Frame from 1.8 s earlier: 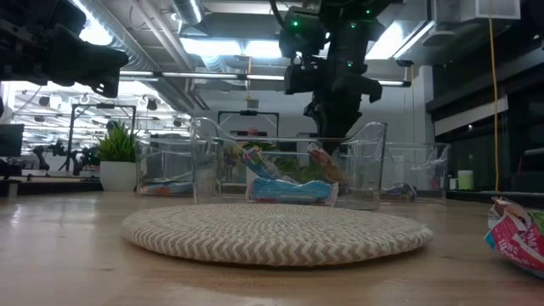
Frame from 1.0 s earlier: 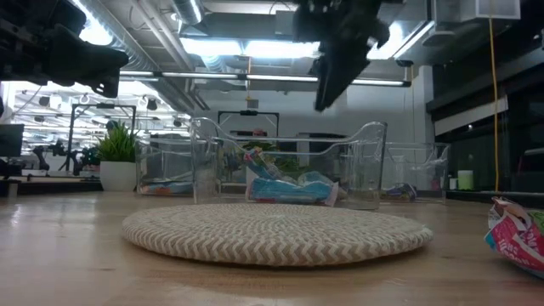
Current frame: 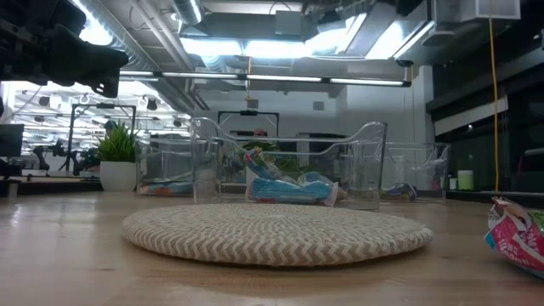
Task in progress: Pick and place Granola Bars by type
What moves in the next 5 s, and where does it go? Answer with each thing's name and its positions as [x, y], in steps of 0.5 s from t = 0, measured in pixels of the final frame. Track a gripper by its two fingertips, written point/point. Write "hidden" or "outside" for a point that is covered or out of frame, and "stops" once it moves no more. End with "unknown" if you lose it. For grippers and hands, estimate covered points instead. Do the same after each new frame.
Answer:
granola bar in pink and green wrapper: [525, 238] [525, 238] [525, 238] [525, 238] [525, 238] [525, 238] [525, 238] [524, 238] [509, 177] [415, 52] [320, 30]
robot's right gripper: outside/[403, 22] outside/[523, 1] outside/[539, 55] outside outside outside outside outside outside [466, 36]/[465, 37] [303, 30]/[303, 30]

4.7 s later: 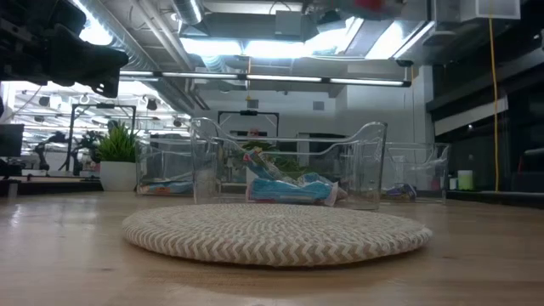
granola bar in pink and green wrapper: [369, 4] [288, 47] [259, 91] [260, 117] [257, 120] [254, 124] [249, 146] [244, 169] [241, 187] stops
robot's right gripper: [378, 5]/[378, 5] [285, 49]/[285, 49] [282, 98]/[282, 98] [284, 123]/[284, 123] [281, 129]/[281, 129] [280, 128]/[280, 128] [280, 128]/[280, 128] [281, 128]/[280, 129] [293, 127]/[288, 129] [320, 141]/[314, 143] [326, 138]/[319, 140]

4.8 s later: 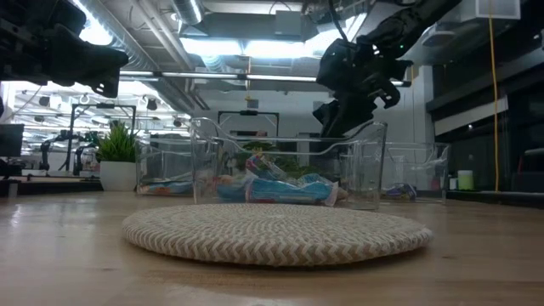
robot's right gripper: [326, 138]/[319, 141] [328, 138]/[320, 141] [316, 130]/[309, 132] [310, 73]/[308, 74] outside outside outside [421, 71]/[421, 71] [425, 80]/[424, 81] stops

